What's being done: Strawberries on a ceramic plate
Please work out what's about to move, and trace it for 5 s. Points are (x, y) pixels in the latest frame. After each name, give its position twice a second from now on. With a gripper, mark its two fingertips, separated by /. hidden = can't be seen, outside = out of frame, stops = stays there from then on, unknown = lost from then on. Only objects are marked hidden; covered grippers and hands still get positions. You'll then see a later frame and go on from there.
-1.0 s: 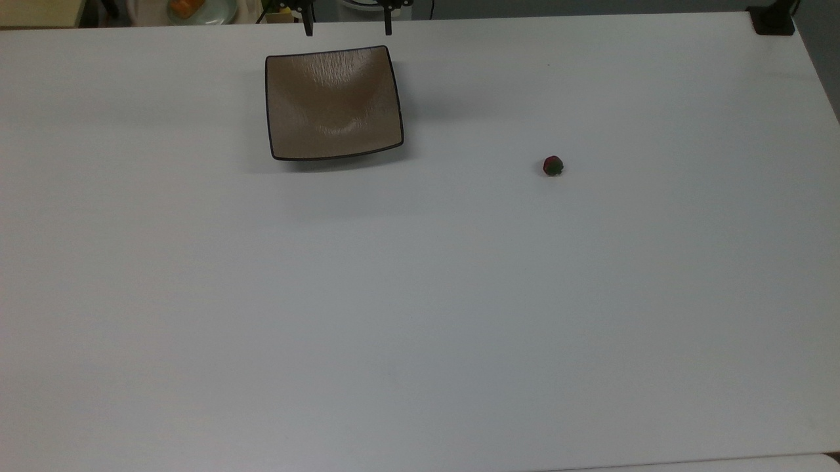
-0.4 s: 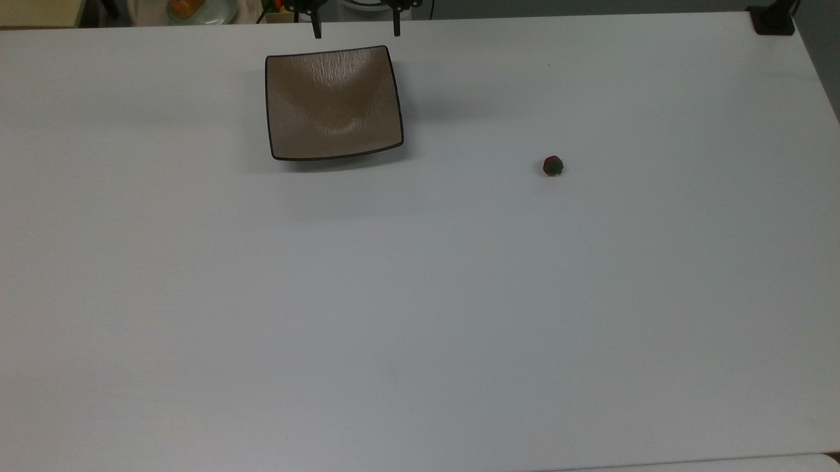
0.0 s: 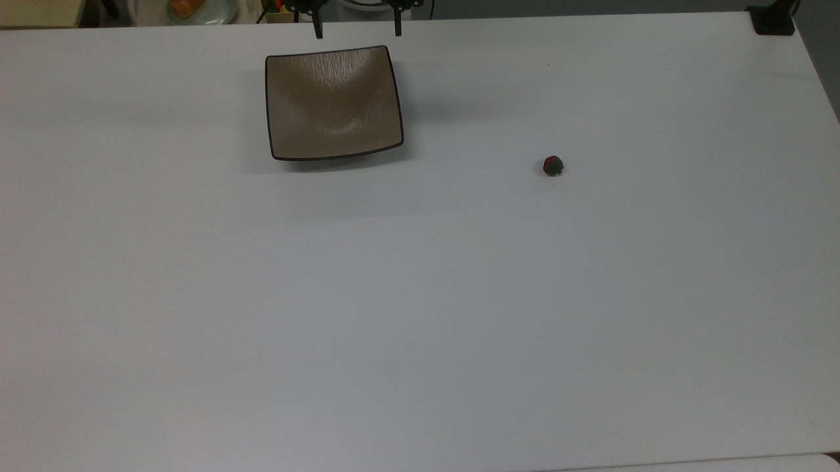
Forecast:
small red strawberry: (553, 167) (553, 167) (553, 167) (553, 167) (553, 167) (553, 167) (553, 167) (553, 167) (553, 167) (553, 162) (548, 132)
gripper: (322, 37)/(396, 36) (342, 41)/(415, 36) (391, 26)/(467, 17) (487, 29)/(560, 23) (544, 71)/(612, 66) (541, 115)/(604, 111) (533, 144)/(590, 141) (531, 166)/(584, 163) (534, 172)/(574, 170) (543, 174)/(562, 172) (544, 146)/(564, 144)

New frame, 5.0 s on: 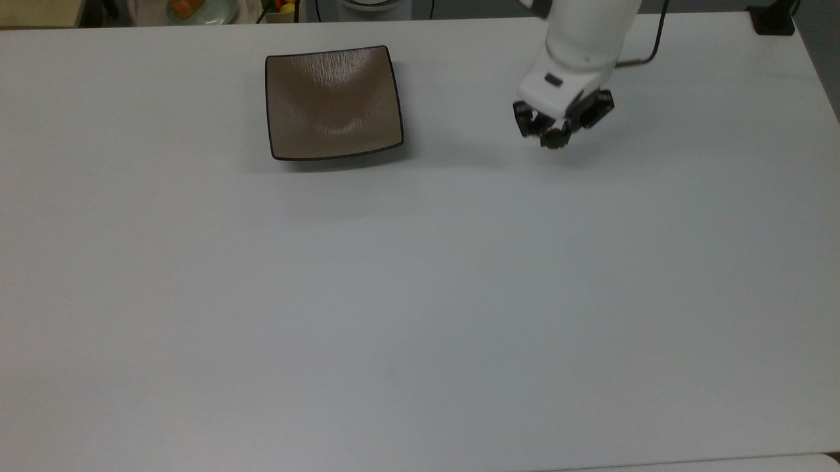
small red strawberry: (555, 138) (487, 81) (411, 41) (356, 49) (344, 90) (344, 107) (341, 114) stops
gripper: (545, 152)/(565, 150) (499, 93)/(523, 93) (392, 45)/(415, 41) (342, 55)/(363, 50) (332, 94)/(352, 89) (333, 113)/(350, 108) (323, 117)/(349, 111) (292, 110)/(350, 102) (272, 32)/(345, 25) (316, 22)/(391, 12) (317, 36)/(393, 26)

